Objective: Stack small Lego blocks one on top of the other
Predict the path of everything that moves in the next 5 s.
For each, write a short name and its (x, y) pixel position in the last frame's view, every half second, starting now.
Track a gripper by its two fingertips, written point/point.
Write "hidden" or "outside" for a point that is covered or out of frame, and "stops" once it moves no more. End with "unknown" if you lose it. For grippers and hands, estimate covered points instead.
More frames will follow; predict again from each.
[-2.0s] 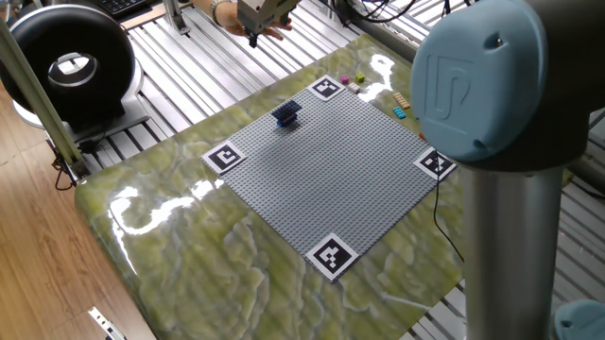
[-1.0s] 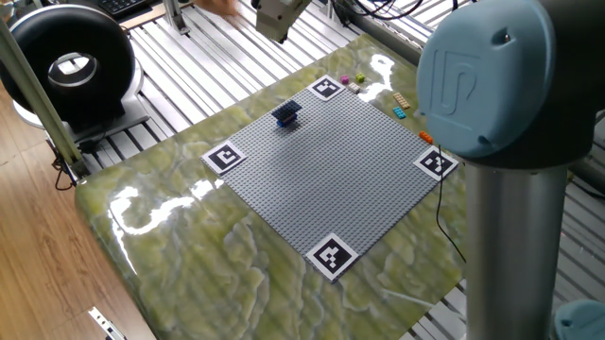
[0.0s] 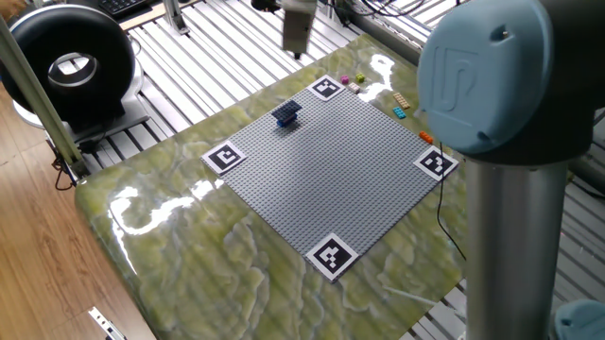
robot gripper: (297, 59)/(297, 52) (311, 73)/(311, 64) (318, 78)/(318, 68) (324, 83)/(324, 72) (343, 88)/(342, 76) (359, 91)/(358, 78) (367, 94)/(364, 79) (377, 94)/(373, 79) (389, 94)/(384, 78) (396, 94)/(390, 78) (404, 97)/(397, 80)

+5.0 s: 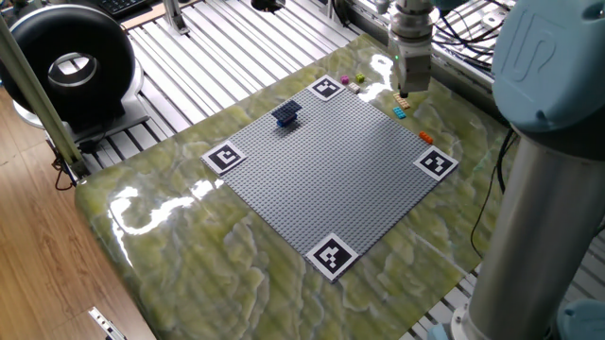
robot gripper: (404, 97)/(397, 80) (410, 101)/(401, 82) (408, 104)/(398, 85) (406, 108)/(395, 88) (407, 110)/(395, 90) stops

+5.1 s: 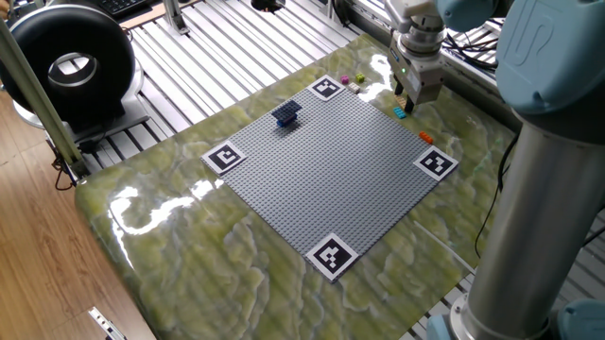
tan Lego plate: (403, 101) (403, 101) (403, 101) (403, 101) (403, 102) (403, 102) (403, 101) (403, 97) (396, 96) (386, 86) (376, 74)
robot gripper: (408, 112)/(397, 94) (407, 111)/(398, 95) (407, 111)/(399, 95) (407, 112)/(399, 96) (406, 112)/(399, 96) (407, 112)/(400, 96) (406, 110)/(400, 94) (406, 107)/(401, 92) (397, 105)/(395, 90) (386, 95)/(386, 81) (376, 81)/(377, 69)

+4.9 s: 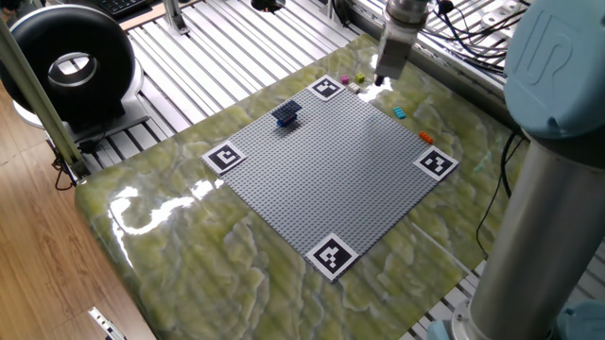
tan Lego plate: (378, 77) (369, 58) (370, 44) (373, 44) (376, 51) (368, 64) (357, 73) (354, 76) (352, 80) (353, 77) (355, 74)
robot gripper: (377, 85)/(378, 73) (369, 64)/(370, 53) (370, 49)/(371, 40) (373, 50)/(374, 40) (376, 57)/(376, 46) (368, 70)/(368, 59) (357, 78)/(357, 67) (354, 82)/(354, 71) (352, 86)/(352, 74) (353, 83)/(353, 72) (356, 80)/(355, 69)

